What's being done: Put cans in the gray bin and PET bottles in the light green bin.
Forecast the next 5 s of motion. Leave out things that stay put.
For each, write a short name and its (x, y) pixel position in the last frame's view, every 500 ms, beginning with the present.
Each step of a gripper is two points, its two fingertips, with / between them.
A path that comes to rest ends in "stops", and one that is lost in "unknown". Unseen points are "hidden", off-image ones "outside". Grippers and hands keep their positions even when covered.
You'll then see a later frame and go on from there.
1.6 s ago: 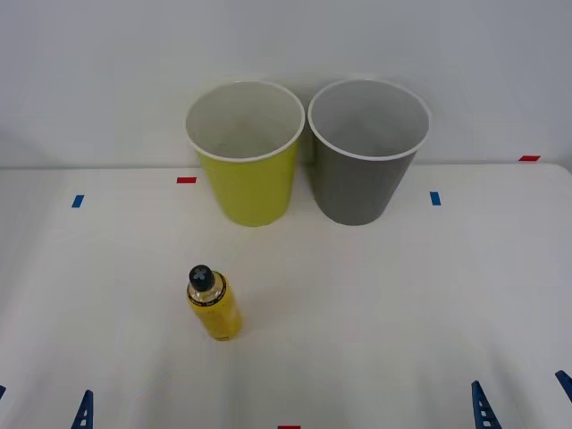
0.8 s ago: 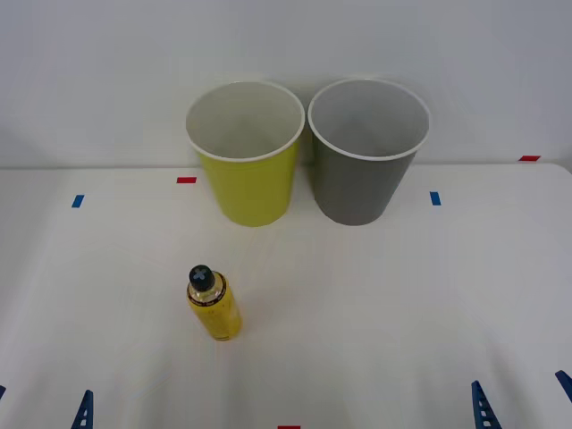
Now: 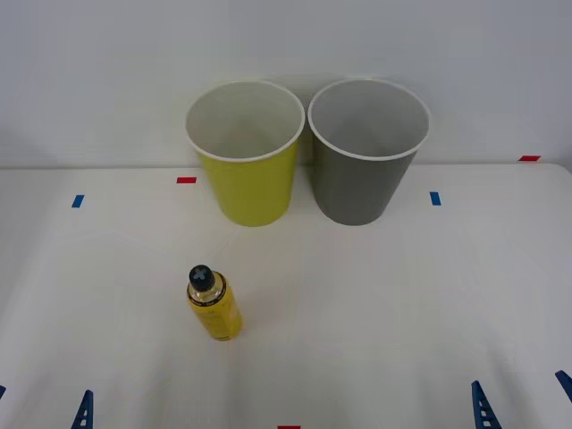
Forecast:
robot's left gripper: (85, 395)/(5, 390) (85, 395)/(5, 390) (85, 395)/(5, 390) (85, 395)/(5, 390) (92, 400)/(14, 393) (137, 391)/(76, 358) (184, 372)/(136, 329) (213, 347)/(168, 303) (233, 328)/(190, 284) (247, 311)/(204, 269) (249, 306)/(206, 265)

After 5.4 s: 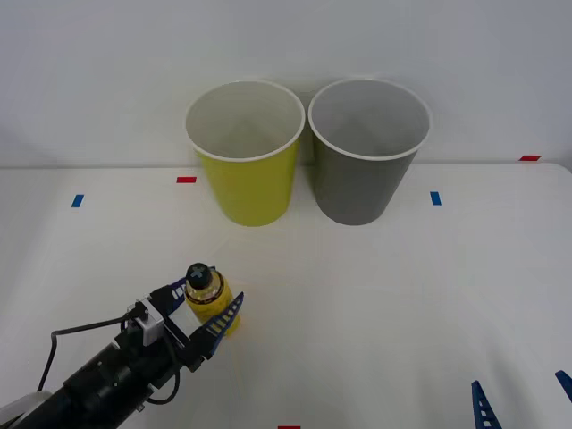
yellow PET bottle with black cap: (212, 301) (221, 299) (230, 293) (238, 250) (217, 197) (175, 141) (151, 78) (159, 24) (190, 4) (232, 10) (240, 14)
robot's left gripper: (239, 295)/(216, 273) (232, 289)/(224, 281) (252, 281)/(244, 273) (267, 243)/(258, 234) (250, 193)/(239, 183) (201, 134)/(190, 123) (182, 68)/(169, 59) outside outside outside outside

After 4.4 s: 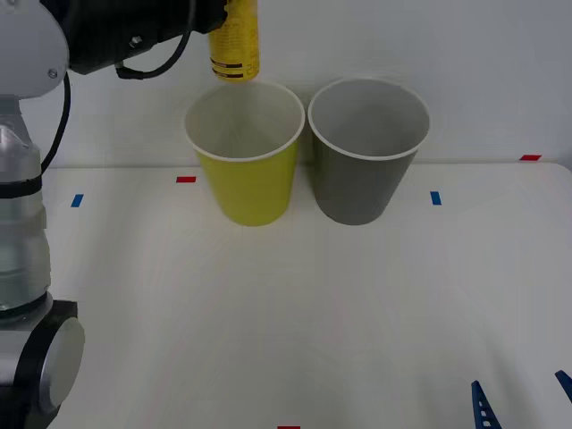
yellow PET bottle with black cap: (231, 9) (238, 13) (246, 18) (241, 24) (239, 33) (239, 32) (242, 112) (240, 177) stops
robot's left gripper: outside outside outside outside (255, 3)/outside (256, 2)/outside (276, 10)/outside (279, 11)/outside (246, 44)/(189, 17) (205, 111)/(148, 84) (161, 150)/(98, 129)

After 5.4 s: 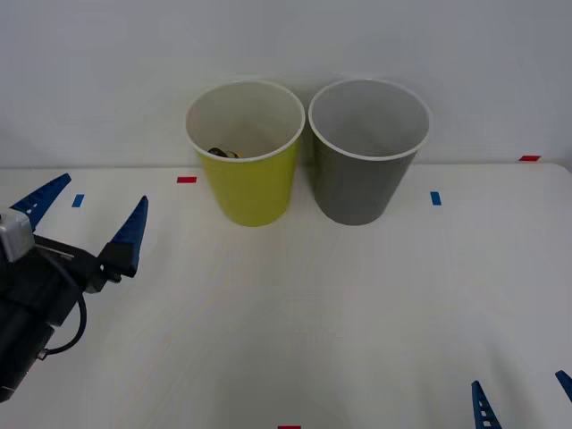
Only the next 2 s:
robot's left gripper: (141, 204)/(70, 184) (122, 252)/(49, 239) (98, 317)/(19, 308) (87, 384)/(4, 378) (87, 400)/(1, 394)

